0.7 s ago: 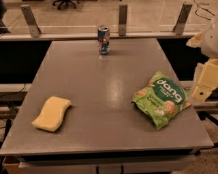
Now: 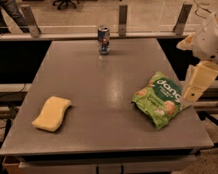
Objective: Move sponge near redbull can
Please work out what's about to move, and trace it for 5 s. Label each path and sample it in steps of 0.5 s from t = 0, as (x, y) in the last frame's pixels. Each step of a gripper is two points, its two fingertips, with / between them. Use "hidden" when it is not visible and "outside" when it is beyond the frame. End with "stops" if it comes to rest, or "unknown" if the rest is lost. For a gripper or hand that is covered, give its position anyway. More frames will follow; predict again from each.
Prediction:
yellow sponge: (52, 114) (52, 114) (52, 114) (52, 114) (52, 114) (52, 114) (52, 113) (61, 105) (70, 97) (87, 86) (102, 71)
robot gripper: (184, 104)/(177, 46) (144, 113)/(135, 56) (104, 122)/(93, 67) (83, 129)/(75, 75) (69, 134)/(65, 82) (62, 131)/(61, 94) (60, 122)/(60, 103) (69, 111)/(68, 97) (78, 100)/(76, 91) (95, 87)/(93, 80) (109, 73)/(107, 66)

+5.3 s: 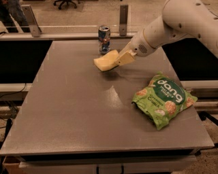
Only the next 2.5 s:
yellow sponge: (109, 61) (109, 59) (109, 56) (109, 56) (109, 59) (109, 59)
robot gripper: (116, 64)/(114, 57) (115, 62)/(114, 55) (115, 59)/(114, 53) (114, 60)/(116, 49) (113, 64)/(125, 42) (122, 65)/(135, 37)

